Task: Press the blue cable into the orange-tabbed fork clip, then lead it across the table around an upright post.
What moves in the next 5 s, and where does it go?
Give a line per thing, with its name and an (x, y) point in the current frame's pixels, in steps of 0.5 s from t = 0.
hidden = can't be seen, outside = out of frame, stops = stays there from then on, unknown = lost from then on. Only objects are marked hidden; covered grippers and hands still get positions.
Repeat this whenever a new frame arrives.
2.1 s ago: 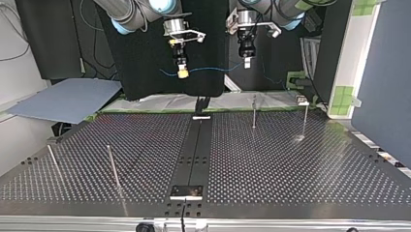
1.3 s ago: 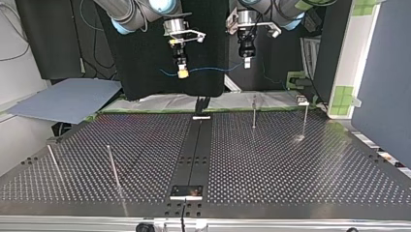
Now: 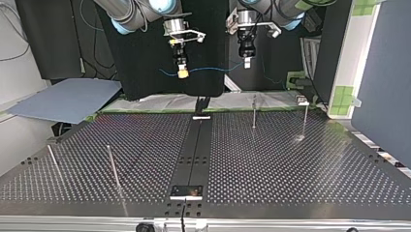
blue cable: (229, 70) (229, 70) (229, 70) (229, 70) (229, 70) (229, 67) (229, 67) (230, 67) (230, 62) (229, 72) (233, 80)
robot's left gripper: (247, 67) (247, 67) (247, 67) (247, 67) (247, 67) (249, 65) (249, 65) (249, 65) (249, 63) (254, 62) (252, 70)
robot's right gripper: (184, 74) (184, 74) (184, 74) (184, 74) (184, 74) (184, 73) (184, 73) (184, 71) (182, 65) (183, 78) (192, 80)

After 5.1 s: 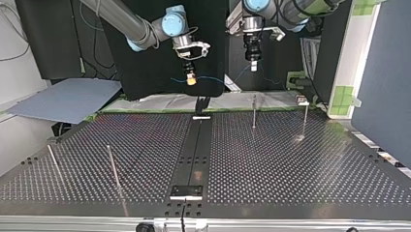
blue cable: (234, 81) (234, 82) (234, 87) (234, 92) (237, 94) (237, 95) (236, 96) (234, 96) (233, 96) (232, 99) (231, 102)
robot's left gripper: (254, 70) (260, 77) (265, 84) (262, 89) (265, 96) (267, 100) (271, 103) (268, 104) (268, 106) (267, 112) (270, 112)
robot's right gripper: (192, 80) (192, 86) (189, 91) (193, 94) (197, 94) (196, 93) (193, 95) (191, 94) (189, 92) (185, 95) (182, 99)

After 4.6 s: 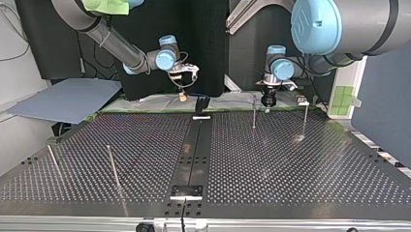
robot's left gripper: (268, 112) (270, 112) (268, 103) (264, 92) (263, 87) (259, 93) (259, 93) (260, 88) stops

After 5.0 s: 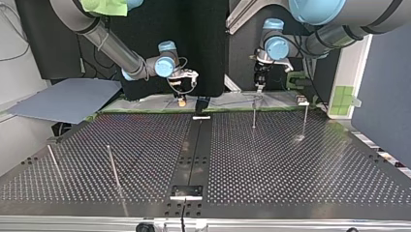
robot's left gripper: (259, 89) (257, 90) (257, 90) (252, 90) (239, 98) (236, 99) (237, 101) (240, 107) (241, 111) stops

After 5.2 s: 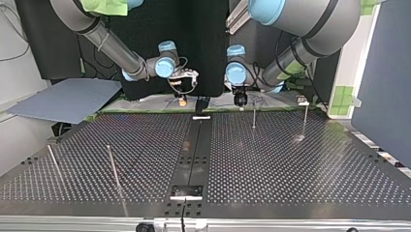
blue cable: (232, 106) (231, 108) (225, 113) (220, 122) (216, 136) (210, 147) (199, 160) (188, 168) (175, 171) (166, 171) (161, 176)
robot's left gripper: (242, 110) (240, 112) (228, 117) (221, 125) (220, 145) (220, 152) (212, 167) (195, 172) (178, 180) (164, 179) (152, 195)
robot's right gripper: (183, 101) (178, 104) (172, 115) (165, 132) (156, 147) (144, 161) (117, 173) (90, 173) (69, 175) (53, 174) (45, 171)

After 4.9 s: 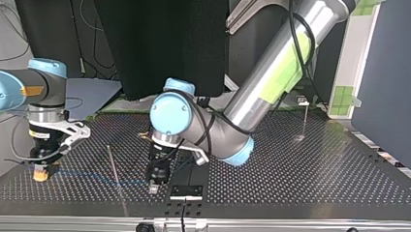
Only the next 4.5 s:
blue cable: (161, 178) (165, 167) (170, 156) (173, 153) (173, 153) (171, 154) (169, 155) (167, 155) (165, 156) (163, 156)
robot's left gripper: (153, 193) (149, 178) (151, 166) (156, 165) (156, 164) (158, 162) (159, 163) (158, 164) (160, 162) (162, 161)
robot's right gripper: (46, 171) (47, 165) (66, 149) (83, 136) (92, 127) (100, 116) (106, 105) (107, 97) (106, 92) (107, 90)

